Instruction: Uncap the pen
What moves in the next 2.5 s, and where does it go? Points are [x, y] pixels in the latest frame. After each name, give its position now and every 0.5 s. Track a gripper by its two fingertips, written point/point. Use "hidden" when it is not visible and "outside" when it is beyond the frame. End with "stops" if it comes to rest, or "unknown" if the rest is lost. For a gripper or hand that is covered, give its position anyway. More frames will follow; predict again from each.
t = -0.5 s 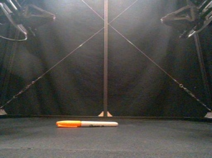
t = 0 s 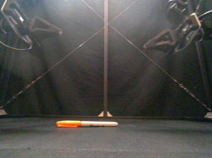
orange-capped marker pen: [87, 124] [87, 124] [87, 124] [88, 124] [90, 94] [91, 87]
robot's left gripper: [57, 34]/[57, 34] [61, 46]/[55, 38] [62, 54]/[55, 44] [69, 58]/[63, 49] [76, 75]/[72, 68] [76, 82]/[72, 76]
robot's right gripper: [137, 53]/[137, 53] [111, 88]/[110, 92] [107, 115]/[106, 115] [106, 108]/[105, 109] [107, 83]/[107, 85] [107, 79]/[107, 81]

